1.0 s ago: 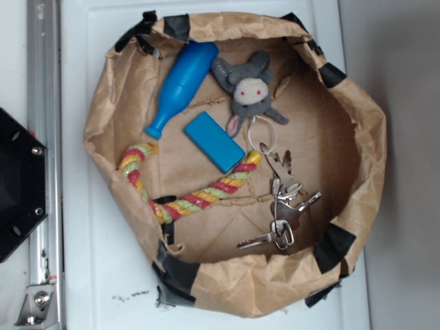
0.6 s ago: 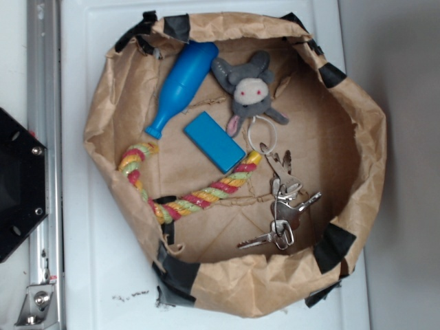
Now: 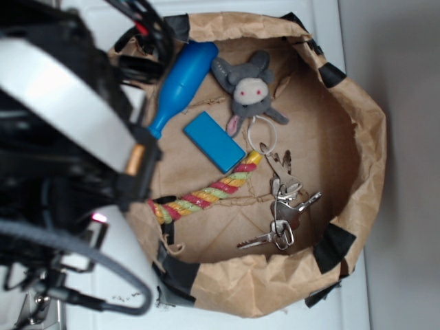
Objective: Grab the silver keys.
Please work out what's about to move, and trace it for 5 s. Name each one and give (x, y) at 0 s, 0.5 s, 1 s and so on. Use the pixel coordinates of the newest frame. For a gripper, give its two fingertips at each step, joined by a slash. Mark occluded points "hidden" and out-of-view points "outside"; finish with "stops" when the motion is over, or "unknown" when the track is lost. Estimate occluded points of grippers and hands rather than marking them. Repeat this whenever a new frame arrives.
robot's right gripper: (127, 145)/(99, 237) (182, 136)/(142, 220) (182, 136)/(142, 220) (218, 102)/(176, 175) (257, 94)/(208, 154) (260, 137)/(201, 172) (289, 175)/(229, 203) (306, 193)/(246, 219) (294, 192)/(236, 214) stops

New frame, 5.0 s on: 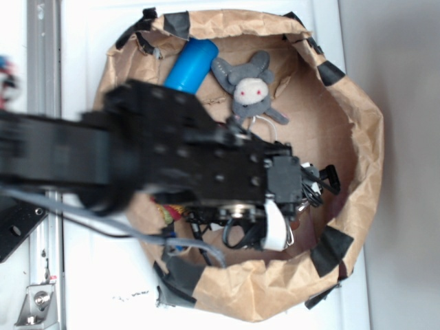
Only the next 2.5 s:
silver keys: (282, 199) (282, 202) (281, 204) (277, 193) (253, 129) (192, 134)
robot's right gripper: (295, 192)/(238, 214) (303, 195)/(250, 215) (306, 204)/(280, 215) (300, 207)/(284, 213) (252, 123)/(237, 134) (202, 137)/(184, 150)

